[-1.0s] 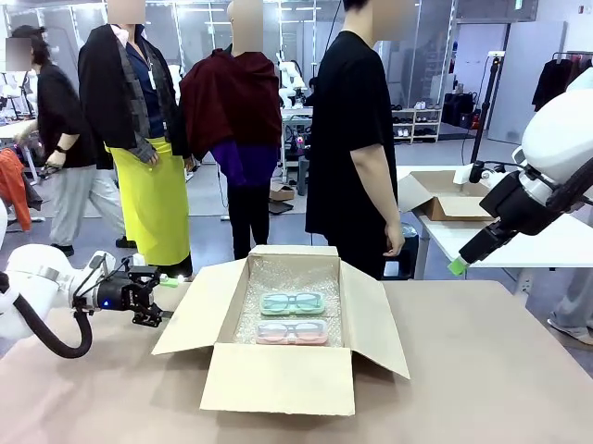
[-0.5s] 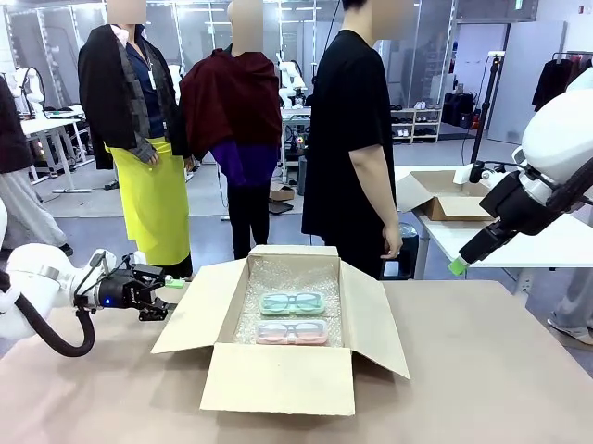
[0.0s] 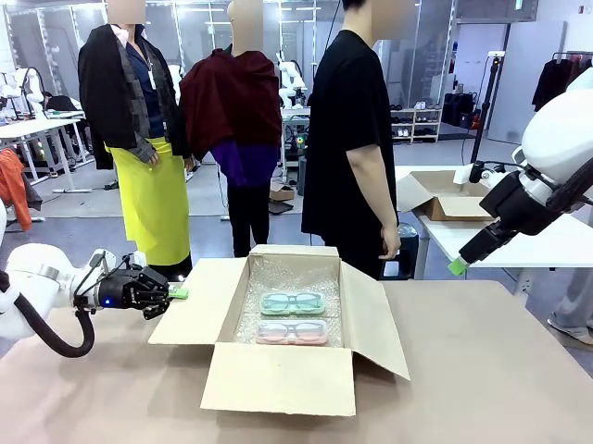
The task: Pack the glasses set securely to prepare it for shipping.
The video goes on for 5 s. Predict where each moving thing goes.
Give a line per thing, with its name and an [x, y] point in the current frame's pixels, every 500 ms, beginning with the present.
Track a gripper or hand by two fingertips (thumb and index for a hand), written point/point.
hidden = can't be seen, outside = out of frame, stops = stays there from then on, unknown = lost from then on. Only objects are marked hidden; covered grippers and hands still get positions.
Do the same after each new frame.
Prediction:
cardboard box with glasses cases: [286, 316] [265, 312] [243, 308] [194, 310] [152, 313] [134, 314] [129, 314] stops
cardboard box with only bubble wrap: [450, 196] [450, 196] [450, 196] [450, 196] [450, 196] [450, 196] [450, 196] [450, 196] [448, 197] [434, 201] [406, 208]
hand on the left: [397, 248]/[386, 258] [400, 246]/[389, 256] [403, 244]/[392, 254] [403, 243]/[392, 254] [402, 242]/[391, 251] [400, 240]/[390, 249] [403, 238]/[393, 248] [418, 220]/[411, 231] [431, 199]/[430, 211] [408, 204]/[405, 220] [364, 204]/[359, 228]
hand on the right: outside outside outside outside outside outside outside outside [425, 167]/[433, 168] [441, 178]/[448, 184] [424, 185]/[433, 193]
robot's left gripper: [188, 295]/[189, 301] [186, 296]/[186, 297] [151, 288]/[151, 288] [94, 287]/[94, 287] [52, 290]/[52, 291] [24, 289]/[24, 290] [24, 289]/[24, 289] [17, 271]/[12, 299] outside outside outside

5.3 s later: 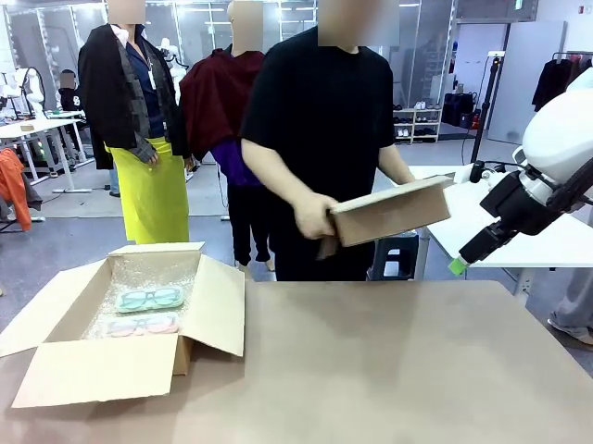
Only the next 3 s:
cardboard box with only bubble wrap: [389, 213] [310, 251] [294, 303] [291, 323] stops
hand on the left: [337, 204]/[332, 232] [240, 224]/[228, 243] [229, 229]/[209, 229] [227, 235]/[207, 237] [230, 232]/[204, 243] [265, 238]/[248, 248] [301, 244]/[291, 253]
hand on the right: [414, 189]/[424, 198] [367, 235]/[374, 246] [342, 259]/[353, 257] [347, 263]/[354, 265] [370, 260]/[371, 268] [376, 252]/[380, 259] [382, 243]/[388, 251]
robot's left gripper: outside outside outside/[1, 230] stops

